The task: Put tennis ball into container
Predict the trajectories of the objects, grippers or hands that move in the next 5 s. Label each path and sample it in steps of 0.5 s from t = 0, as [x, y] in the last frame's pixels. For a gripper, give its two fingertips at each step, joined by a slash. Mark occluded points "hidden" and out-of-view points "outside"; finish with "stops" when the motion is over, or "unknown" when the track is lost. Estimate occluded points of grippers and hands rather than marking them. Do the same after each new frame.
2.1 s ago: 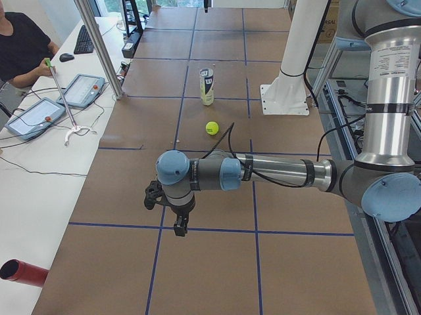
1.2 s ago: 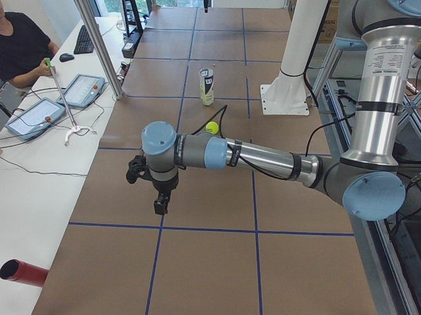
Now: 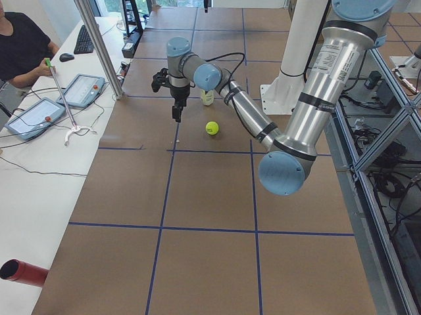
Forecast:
yellow tennis ball: [212, 128] [212, 128] [212, 128] [212, 128] [212, 128] [212, 128] [212, 128] [212, 128] [212, 128] [211, 123] [207, 110]
robot's left gripper: [178, 122]/[184, 107] [191, 120]/[194, 107] [204, 121]/[204, 109] [208, 125]/[207, 113] [210, 128]/[209, 116] [211, 132]/[210, 120] [210, 135]/[209, 123] [210, 135]/[209, 123] [210, 134]/[209, 123] [210, 129]/[210, 122] [204, 116]/[204, 108]

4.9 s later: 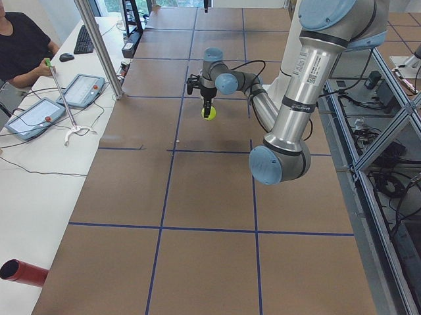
yellow tennis ball: [209, 113] [194, 91] [199, 73] [203, 66] [207, 63] [207, 63] [206, 64] [205, 66] [205, 70] [207, 76] [207, 77]
robot's left gripper: [206, 118]/[206, 110] [190, 97]/[191, 90] [195, 78]/[194, 70] [204, 69]/[203, 62] [205, 69]/[203, 62] [205, 68]/[204, 61] [204, 68]/[202, 61] [203, 71]/[202, 64] [204, 73]/[202, 62] [206, 70]/[205, 59] [195, 80]/[198, 68]

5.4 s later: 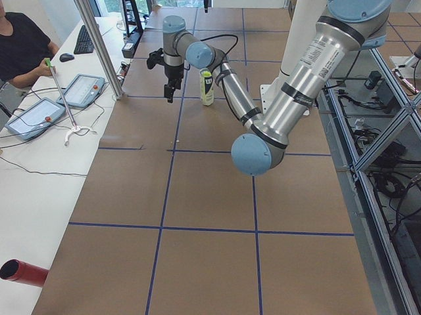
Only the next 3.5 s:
robot's left gripper: [171, 103]/[178, 90] [154, 170]/[166, 153] [181, 226]/[188, 203] [189, 231]/[194, 207] stops

